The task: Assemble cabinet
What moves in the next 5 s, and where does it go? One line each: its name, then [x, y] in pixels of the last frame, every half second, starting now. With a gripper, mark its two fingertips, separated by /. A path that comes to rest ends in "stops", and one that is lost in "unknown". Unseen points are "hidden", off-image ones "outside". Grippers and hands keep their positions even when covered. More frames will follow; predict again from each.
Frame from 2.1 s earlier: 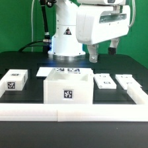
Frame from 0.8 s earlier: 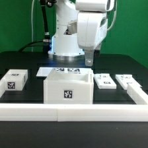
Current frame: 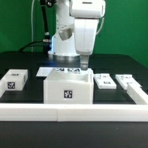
white cabinet body: [69, 87] [69, 87] [69, 87] [69, 87] [69, 87] [68, 86] [72, 87] [81, 90] [92, 92] [110, 94] [116, 96]
gripper: [84, 69]/[85, 61] [81, 70]/[83, 63] [78, 73]/[79, 66] [78, 82]/[80, 73] [79, 80]/[79, 75] [79, 78]/[79, 77] [79, 78]/[79, 77] [91, 82]/[91, 81] [93, 82]/[92, 82] [110, 84]/[110, 84] [116, 85]/[116, 85]

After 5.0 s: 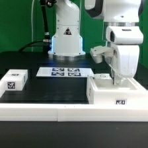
white cabinet door: [128, 82] [128, 82] [128, 82] [128, 82] [128, 82] [128, 82] [128, 82] [128, 82] [128, 82] [127, 74] [121, 71]
gripper: [116, 85]/[116, 85] [118, 88]/[114, 82] [119, 90]/[112, 81] [119, 73]/[114, 67] [119, 71]/[116, 65] [130, 75]/[124, 69] [130, 82]/[124, 75] [128, 81]/[126, 78] [126, 81]/[126, 80] [125, 74]/[124, 73] [112, 66]/[112, 66]

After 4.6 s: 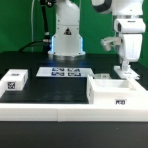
white cabinet door: [126, 73] [119, 71] [114, 70] [115, 71] [115, 72] [116, 73] [118, 75] [121, 79] [124, 84] [125, 86] [125, 86]
gripper: [124, 70]/[124, 70] [110, 67]/[110, 66] [111, 67]/[111, 67] [112, 69]/[112, 69] [112, 70]/[112, 69] [114, 71]/[114, 71] [114, 72]/[113, 72] [118, 77]/[117, 76] [120, 81]/[120, 80] [122, 83]/[121, 82] [122, 84]/[120, 81]

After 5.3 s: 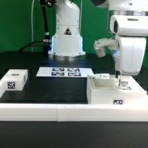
white cabinet door: [105, 81] [105, 81] [105, 81] [105, 81] [105, 81] [105, 81] [105, 81] [105, 80] [104, 79] [101, 72] [99, 69]
gripper: [123, 87]/[119, 79] [121, 85]/[116, 75] [114, 64]/[110, 58] [111, 64]/[108, 57] [107, 68]/[105, 62] [108, 79]/[106, 71] [106, 81]/[105, 74] [105, 79]/[105, 78] [105, 79]/[105, 78] [102, 68]/[102, 67] [99, 66]/[99, 66]

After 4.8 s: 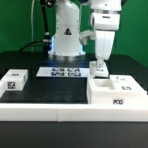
white cabinet door: [99, 69] [99, 69] [100, 70] [99, 71] [99, 71] [98, 71] [98, 72] [97, 72] [97, 70] stops
gripper: [99, 66]/[99, 66] [99, 66]/[99, 65] [101, 67]/[100, 66] [100, 68]/[100, 67] [100, 68]/[100, 68] [100, 69]/[100, 68] [99, 69]/[99, 68] [98, 69]/[98, 68] [96, 68]/[96, 67] [96, 66]/[96, 65] [96, 67]/[96, 66]

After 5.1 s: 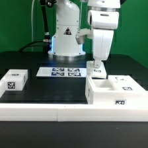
white cabinet door: [96, 70] [96, 71] [97, 72] [97, 73] [102, 78] [104, 80] [106, 84] [107, 86] stops
gripper: [97, 67]/[96, 66] [97, 68]/[97, 67] [96, 69]/[96, 68] [96, 70]/[96, 69] [101, 75]/[100, 74] [101, 75]/[101, 75] [105, 80]/[104, 79] [106, 82]/[105, 81] [106, 83]/[105, 80] [109, 87]/[103, 77] [102, 77]/[102, 69]

